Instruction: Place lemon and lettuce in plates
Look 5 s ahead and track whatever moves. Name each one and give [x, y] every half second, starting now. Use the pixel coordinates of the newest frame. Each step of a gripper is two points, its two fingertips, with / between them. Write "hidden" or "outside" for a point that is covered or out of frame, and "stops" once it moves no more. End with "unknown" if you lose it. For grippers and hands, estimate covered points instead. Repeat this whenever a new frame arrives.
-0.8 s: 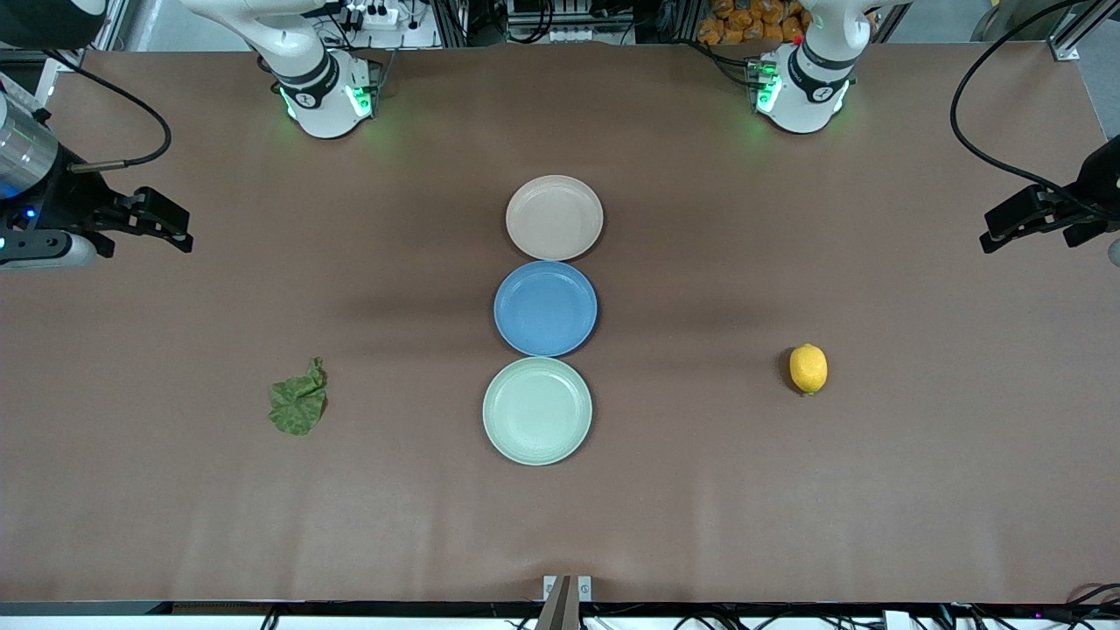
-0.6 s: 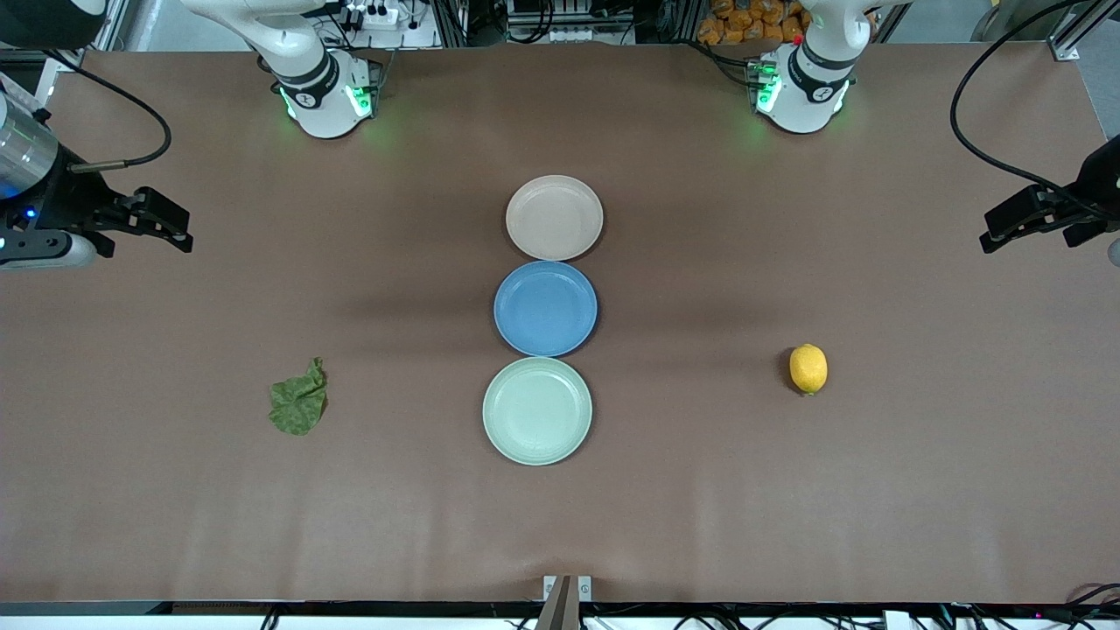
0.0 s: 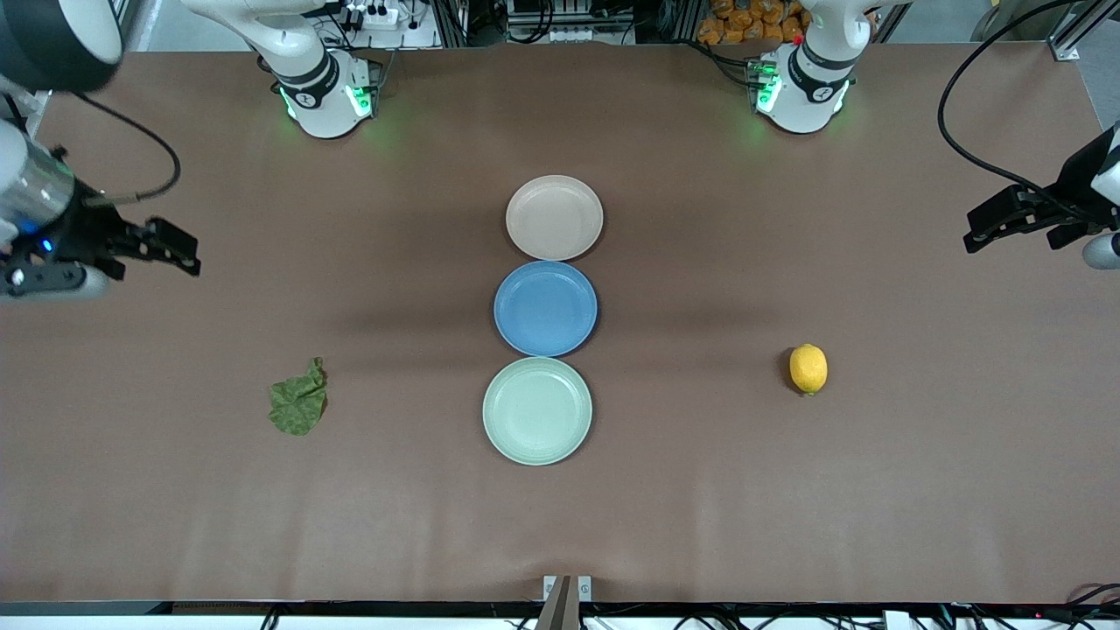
green lettuce leaf: [299, 399] [299, 399] [299, 399] [299, 399] [299, 399] [299, 399] [297, 401] [305, 401] [341, 404] [377, 408] [446, 411]
yellow lemon: [809, 367] [809, 367] [809, 367] [809, 367] [809, 367] [809, 367] [809, 367] [803, 353] [755, 279] [707, 205] [635, 178]
robot's left gripper: [970, 247]/[1046, 243] [911, 269]/[979, 268] [855, 311]/[912, 310] [810, 334]/[859, 334] [787, 357]/[833, 361] [794, 369]/[840, 378] [792, 369]/[835, 377] [795, 368]/[826, 373] [776, 310]/[814, 314] [691, 204]/[729, 210] [608, 170]/[645, 170]
robot's right gripper: [127, 273]/[196, 269] [184, 332]/[242, 331] [236, 368]/[286, 367] [255, 386]/[302, 385] [267, 389]/[312, 388] [272, 389]/[316, 389] [281, 389]/[312, 389] [293, 388]/[301, 388] [305, 389]/[306, 389] [377, 392]/[379, 392] [451, 390]/[453, 391]

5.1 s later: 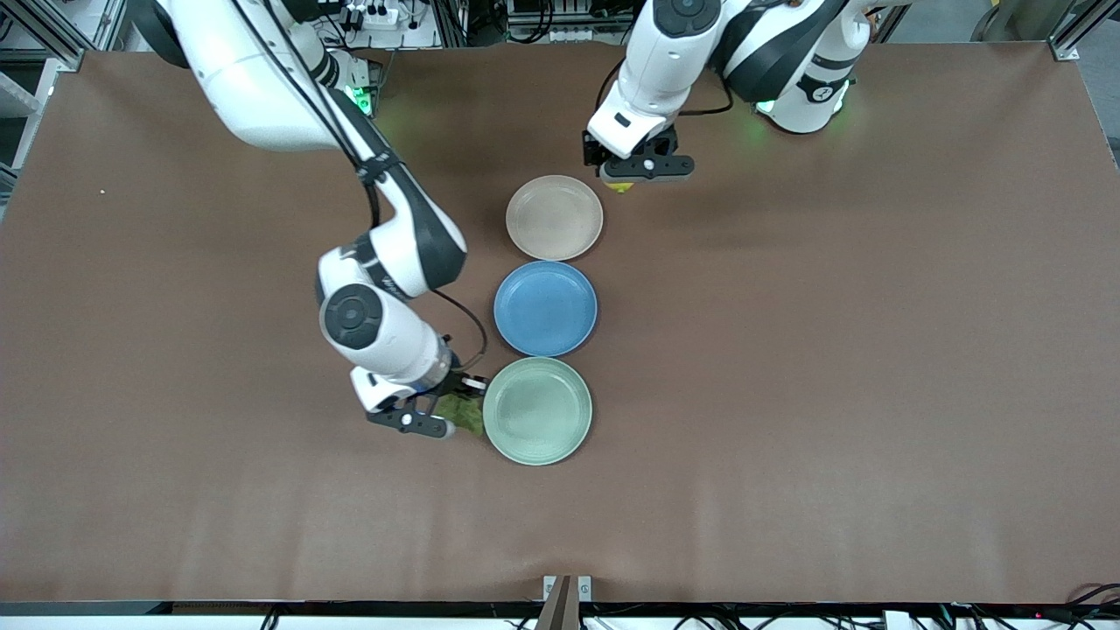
green lettuce leaf: [460, 411] [497, 420] [515, 422] stops
yellow lemon: [619, 173] [589, 193] [570, 204] [560, 219] [558, 228] hidden [553, 227] stops
robot's left gripper: [598, 172]/[633, 171] [569, 192]/[602, 189] [549, 204]/[579, 200] [537, 221]/[566, 214] [538, 227]/[569, 220] [541, 243]/[585, 231] [607, 279]/[662, 266] [720, 325]/[784, 315] [828, 318]/[897, 314] [934, 298]/[1008, 300] [942, 269]/[1020, 272]
robot's right gripper: [466, 393]/[467, 393] [507, 406]/[508, 406] [525, 406]/[530, 408] [508, 401]/[540, 416] [435, 407]/[476, 420] [291, 405]/[345, 406] [167, 336]/[231, 336] [104, 280]/[178, 281] [84, 235]/[162, 234] [78, 263]/[157, 260] [82, 278]/[160, 275]

